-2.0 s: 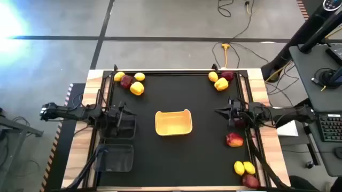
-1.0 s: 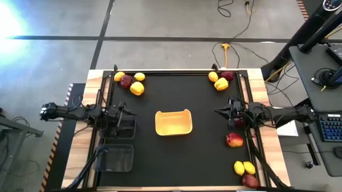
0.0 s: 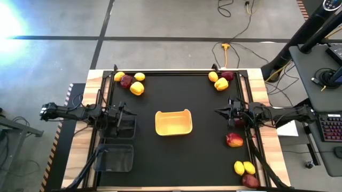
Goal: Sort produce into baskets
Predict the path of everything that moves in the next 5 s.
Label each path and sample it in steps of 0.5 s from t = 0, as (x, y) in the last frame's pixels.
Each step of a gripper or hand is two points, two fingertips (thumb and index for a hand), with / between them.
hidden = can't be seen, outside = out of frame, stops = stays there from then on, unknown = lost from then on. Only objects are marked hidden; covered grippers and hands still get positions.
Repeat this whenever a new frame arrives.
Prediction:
left gripper: (137, 114)/(137, 115) (137, 114)/(137, 115) (131, 99)/(134, 103) (126, 85)/(135, 91) (126, 80)/(140, 84) (128, 79)/(139, 89) (131, 77)/(137, 90) (134, 79)/(139, 93) (134, 81)/(140, 93) stops

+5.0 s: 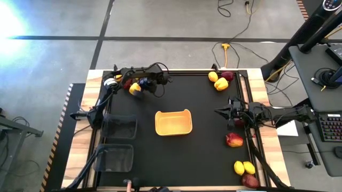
yellow bell pepper: (136, 89) (137, 89) (139, 93) (139, 99) (131, 111) (122, 122) (117, 128) (118, 127) stops
left gripper: (135, 83)/(140, 93) (136, 83)/(140, 93) (137, 87)/(142, 98) (137, 93)/(142, 104) (130, 105)/(133, 116) (123, 116)/(124, 127) (121, 115)/(121, 127) (125, 95)/(127, 110) (121, 79)/(127, 90) (117, 72)/(124, 78) (116, 72)/(124, 78)

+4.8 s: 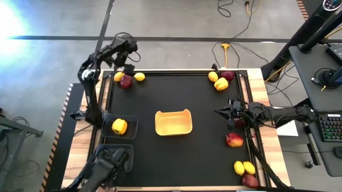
orange-yellow lemon: (119, 77) (120, 77) (120, 77) (119, 77) (119, 77) (125, 77) hidden hidden hidden hidden (108, 156)
left gripper: (116, 71)/(123, 76) (116, 73)/(125, 81) (117, 73)/(124, 80) (117, 73)/(123, 80) (118, 73)/(122, 79) (122, 89)/(125, 96) (117, 127)/(115, 134) (111, 153)/(104, 157) (113, 152)/(104, 158) (115, 149)/(106, 157) (137, 99)/(136, 111)

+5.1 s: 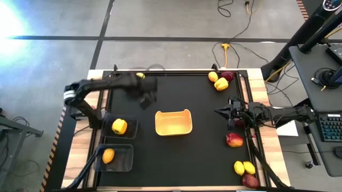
left gripper: (142, 87)/(144, 100) (137, 73)/(143, 84) (136, 72)/(143, 82) (137, 73)/(142, 80) (137, 73)/(142, 80) (141, 75)/(145, 82) (131, 108)/(131, 116) (125, 133)/(122, 139) (121, 147)/(116, 154) (122, 147)/(117, 154) (124, 144)/(117, 153)
human hand: outside (117, 181)/(113, 191) (119, 172)/(116, 183) (120, 172)/(117, 182) (120, 175)/(117, 182) outside outside outside outside outside outside

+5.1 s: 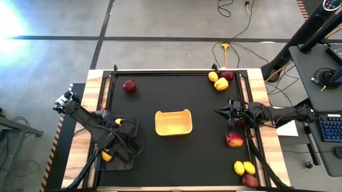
dark red apple: (129, 86) (129, 86) (129, 86) (129, 86) (130, 87) (130, 87) (141, 95) (158, 107) (175, 118) stops
left gripper: (124, 143)/(116, 153) (136, 125)/(131, 137) (129, 99)/(132, 110) (124, 79)/(132, 89) (125, 81)/(133, 90) (127, 82)/(133, 91) (139, 90)/(143, 99) (157, 101)/(159, 112) (176, 113)/(175, 125) (178, 110)/(179, 123) (178, 112)/(180, 124)

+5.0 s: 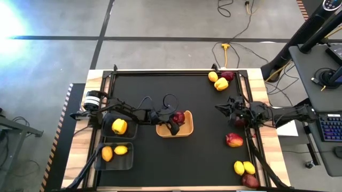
dark red apple: (178, 118) (175, 122) (173, 125) stops
red-yellow fruit: (234, 140) (234, 140) (234, 140) (234, 140) (234, 140) (234, 140) (235, 139) hidden hidden (184, 121) (184, 121)
left gripper: (178, 112)/(180, 124) (181, 108)/(186, 123) (185, 105)/(189, 120) (186, 101)/(190, 116) (186, 98)/(189, 113) (184, 99)/(187, 115) (177, 101)/(179, 119) (167, 98)/(168, 117) (158, 95)/(156, 116) (155, 91)/(158, 110) (156, 90)/(160, 107)
right gripper: (215, 106)/(215, 107) (214, 106)/(214, 107) (215, 108)/(215, 109) (218, 119)/(221, 125) (222, 137)/(230, 150) (228, 133)/(234, 147) (228, 131)/(232, 144) (211, 124)/(214, 137) (194, 117)/(196, 129) (186, 115)/(189, 127) (184, 114)/(186, 127)

